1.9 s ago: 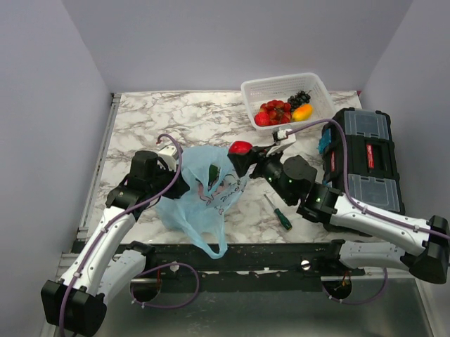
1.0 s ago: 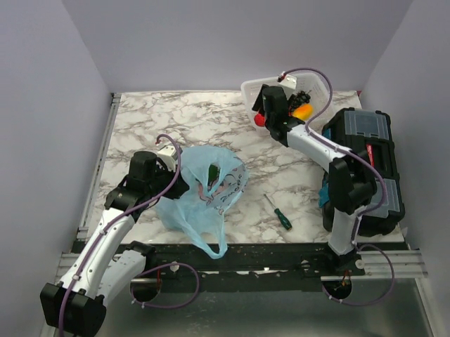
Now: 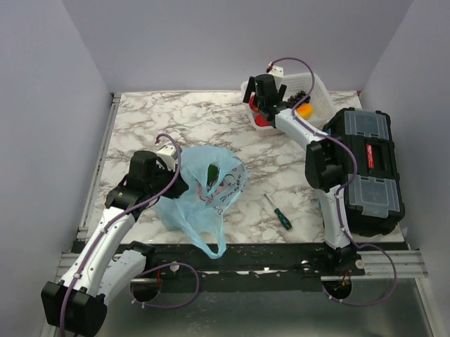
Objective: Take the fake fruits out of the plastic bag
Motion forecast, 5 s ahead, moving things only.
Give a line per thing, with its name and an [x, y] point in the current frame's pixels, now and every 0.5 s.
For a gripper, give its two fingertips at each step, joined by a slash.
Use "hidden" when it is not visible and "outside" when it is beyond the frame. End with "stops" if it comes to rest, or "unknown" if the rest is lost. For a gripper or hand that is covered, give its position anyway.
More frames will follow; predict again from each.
light blue plastic bag: [202, 192] [201, 192] [198, 192] [197, 193] [197, 193] [197, 192] [196, 191] [197, 188] [195, 188] stops
robot's right gripper: [251, 95]/[271, 100] [255, 109]/[275, 114] [242, 155]/[262, 156] [232, 187]/[249, 180] [195, 214]/[209, 200] [196, 203]/[211, 194] [193, 184]/[209, 177] [193, 172]/[211, 168] [186, 167]/[207, 164] [186, 172]/[204, 168] [192, 170]/[208, 166]

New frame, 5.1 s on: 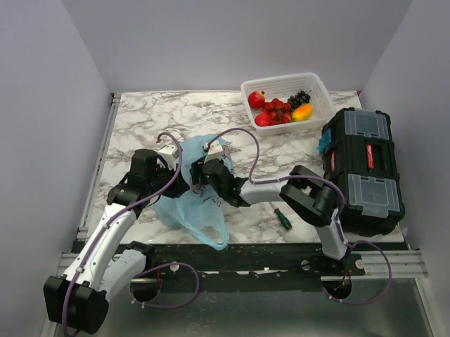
green avocado: hidden [195, 178] [198, 180] [208, 170] [225, 155] [237, 149] hidden hidden hidden hidden [261, 112]
light blue plastic bag: [193, 186] [191, 187] [188, 188] [183, 188] [174, 188] [162, 183] [160, 183] stops
robot's left gripper: [189, 186]/[189, 186] [188, 186]/[188, 186] [182, 184]/[182, 184] [175, 183]/[175, 183] [147, 179]/[147, 178] [132, 180]/[148, 175] [138, 178]/[158, 175] [143, 178]/[163, 176] [145, 177]/[165, 176] [143, 176]/[164, 175] [138, 165]/[162, 164]
robot's right gripper: [192, 169]/[208, 165] [188, 189]/[201, 181] [193, 201]/[203, 192] [200, 176]/[213, 168] [216, 164]/[232, 158] [225, 156]/[242, 154] [251, 123]/[268, 126] [262, 106]/[277, 110] [254, 109]/[271, 113] [255, 114]/[275, 118] [271, 115]/[293, 121]

